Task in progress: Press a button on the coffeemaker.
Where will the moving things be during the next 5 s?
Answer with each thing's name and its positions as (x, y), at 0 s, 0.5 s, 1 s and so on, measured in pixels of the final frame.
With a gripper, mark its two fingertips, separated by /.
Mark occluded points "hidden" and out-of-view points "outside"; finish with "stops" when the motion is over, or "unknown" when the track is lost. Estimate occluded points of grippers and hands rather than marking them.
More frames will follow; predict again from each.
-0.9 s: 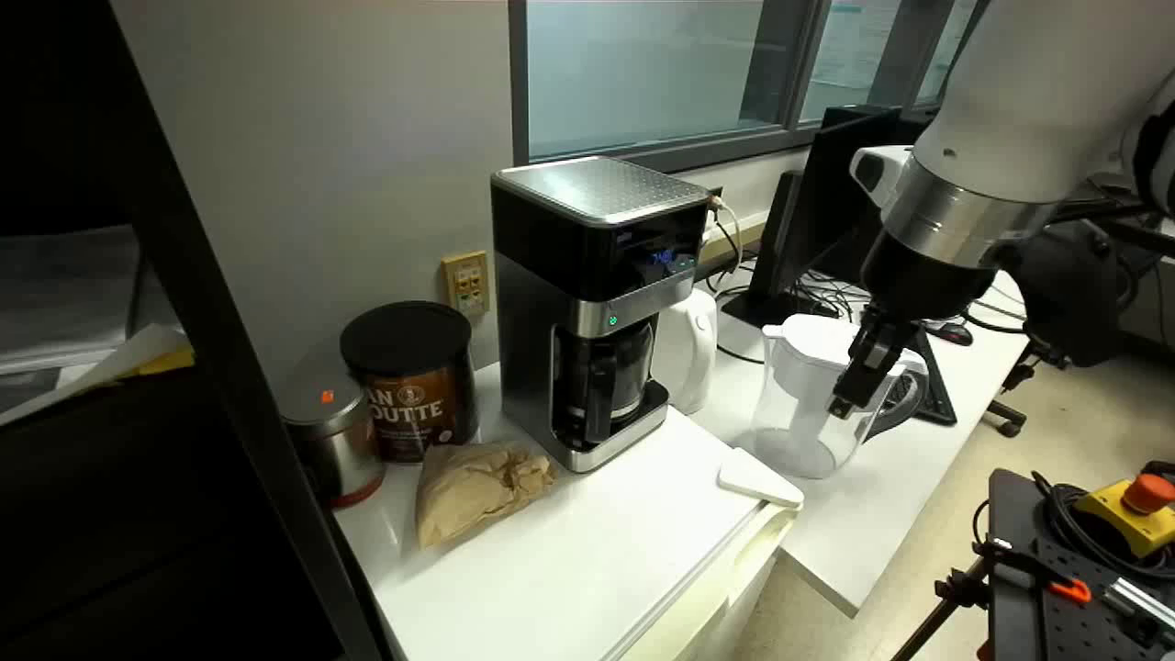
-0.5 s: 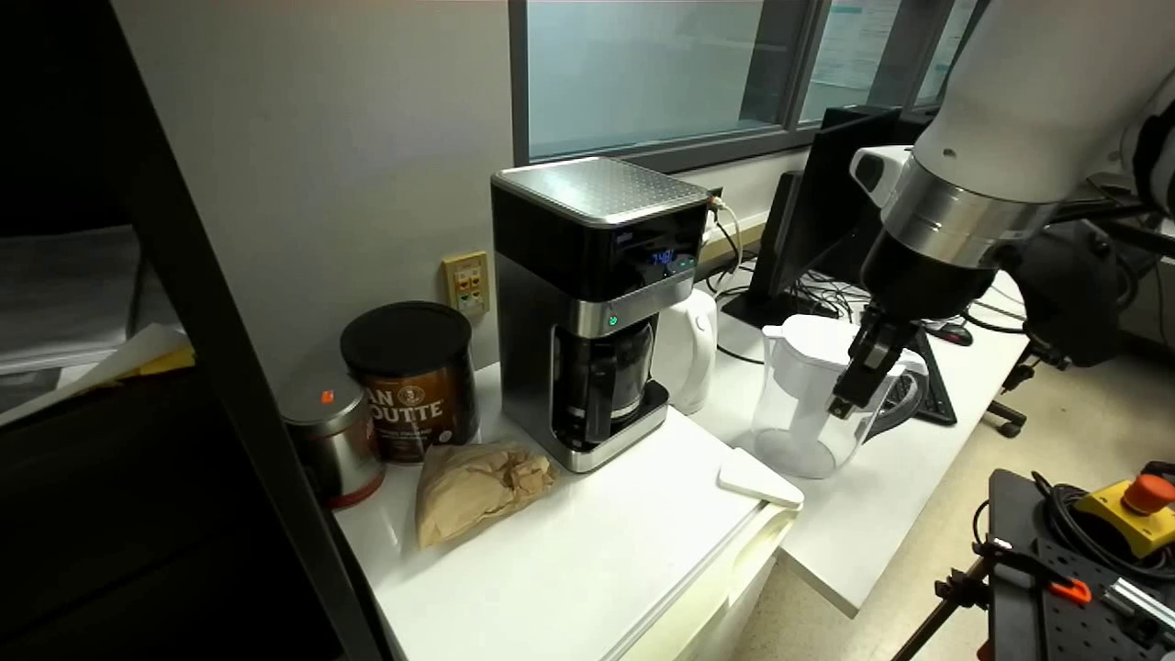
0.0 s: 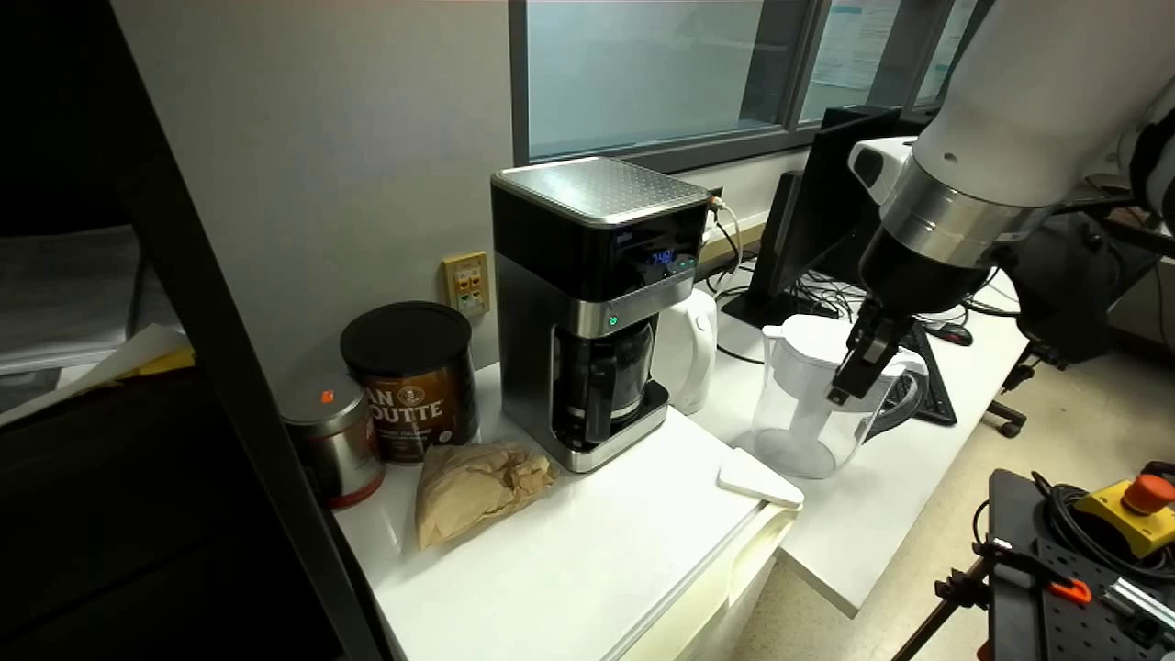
gripper: (856, 338)/(830, 395) (829, 321)/(806, 383) (800, 312)/(785, 365) (782, 314)/(777, 329) (766, 306)/(766, 307) (741, 295)/(740, 295) (713, 292)/(713, 293) (700, 288)/(699, 289) (694, 284)/(694, 285) stops

